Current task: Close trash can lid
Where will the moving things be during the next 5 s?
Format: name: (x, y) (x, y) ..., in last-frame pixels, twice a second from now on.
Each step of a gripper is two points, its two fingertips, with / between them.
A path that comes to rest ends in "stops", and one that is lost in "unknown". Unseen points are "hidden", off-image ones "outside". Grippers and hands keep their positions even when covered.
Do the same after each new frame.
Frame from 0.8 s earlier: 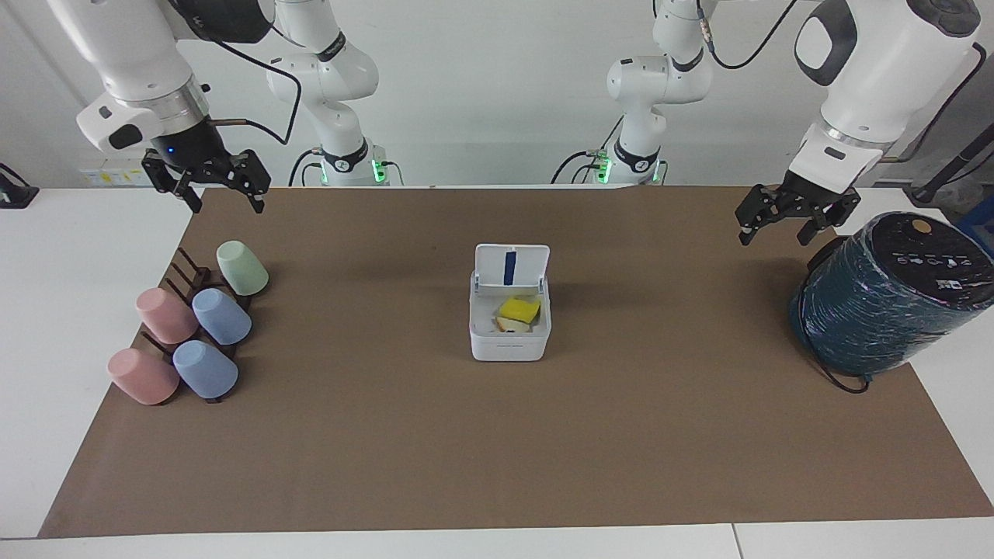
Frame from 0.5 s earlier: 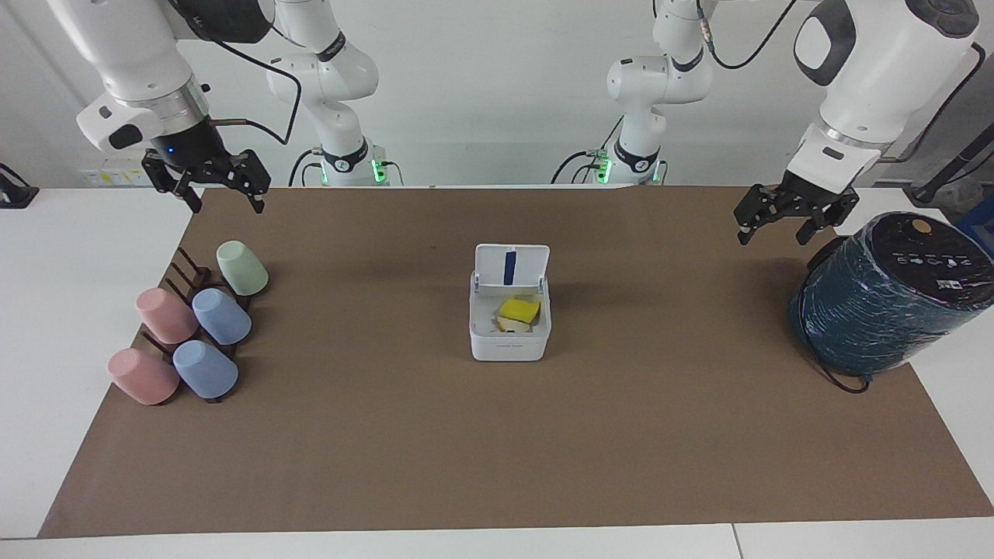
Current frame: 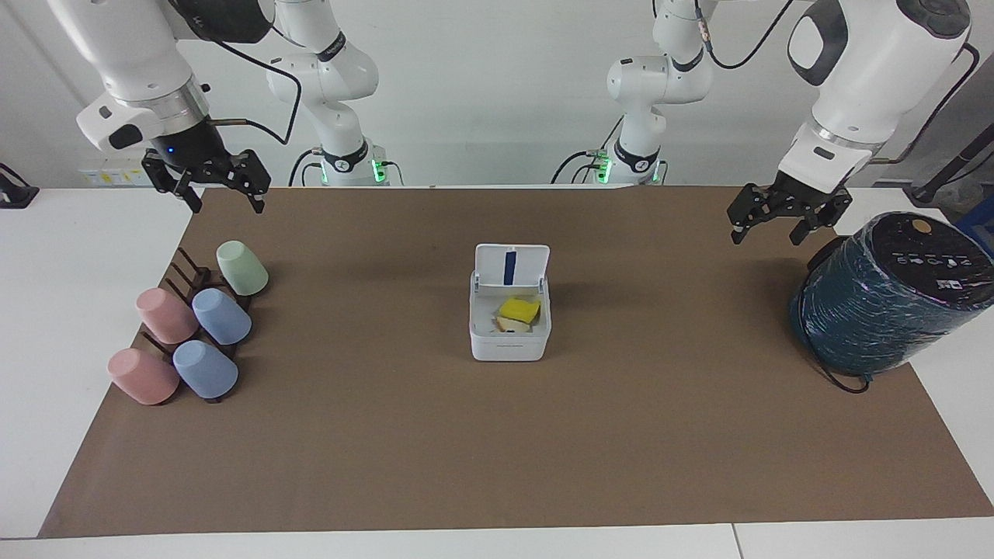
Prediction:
white trash can lid: (511, 266) (511, 266) (511, 266) (511, 266) (511, 267) (510, 278) (509, 288) (509, 299) stops
robot's left gripper: (741, 239)/(797, 239) (691, 239)/(736, 242) (643, 237)/(643, 237) (581, 233)/(582, 233) (533, 242)/(533, 242) (524, 279)/(525, 279) (523, 298)/(523, 298) (514, 314)/(514, 314) (513, 319)/(513, 319) (513, 319)/(513, 319) (589, 306)/(589, 305)

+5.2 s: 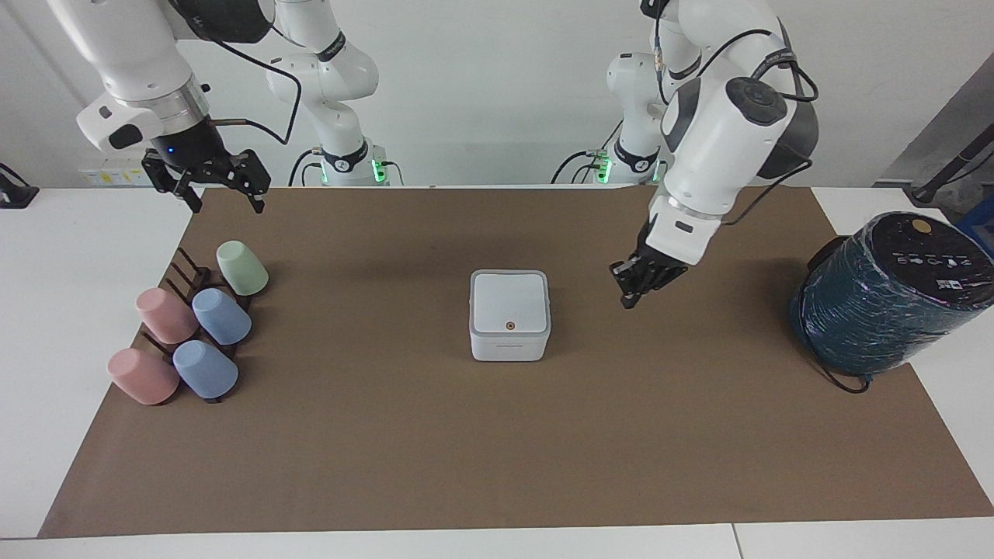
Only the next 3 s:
robot's left gripper: (631, 305)/(631, 305) (724, 283)/(728, 282) (739, 241)/(774, 239) (744, 221)/(800, 220) (750, 218)/(808, 219) (757, 222)/(815, 222) (770, 222)/(828, 222)

